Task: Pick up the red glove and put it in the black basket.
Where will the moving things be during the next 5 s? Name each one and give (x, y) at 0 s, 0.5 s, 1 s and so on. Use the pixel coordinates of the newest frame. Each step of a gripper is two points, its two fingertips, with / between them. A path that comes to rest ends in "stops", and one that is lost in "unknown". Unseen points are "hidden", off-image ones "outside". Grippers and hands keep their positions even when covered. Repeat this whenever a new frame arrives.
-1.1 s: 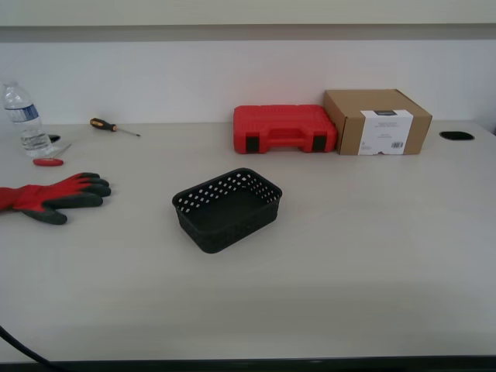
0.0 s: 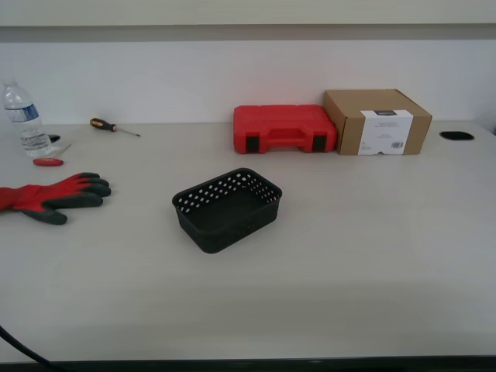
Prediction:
red and black work glove: (56, 198) (56, 198) (56, 198) (56, 198) (56, 198) (56, 198) (56, 198) (56, 197) (77, 195) (109, 152) (146, 119)
robot's left gripper: outside outside (37, 86)/(69, 86) (42, 158)/(79, 156) outside/(12, 148) outside/(11, 166) outside/(31, 181) (29, 212)/(51, 205) (56, 199)/(56, 198) (67, 145)/(68, 145) (121, 72)/(122, 71)

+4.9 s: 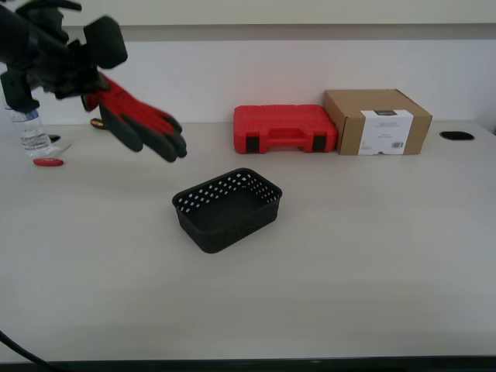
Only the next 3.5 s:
red and black work glove: (136, 119) (187, 119) (232, 144) (242, 129) (222, 199) stops
robot's left gripper: (113, 92)/(114, 92) (167, 84)/(168, 84) (215, 108)/(216, 108) (225, 93)/(226, 93) (213, 92)/(233, 85) (205, 5)/outside outside outside

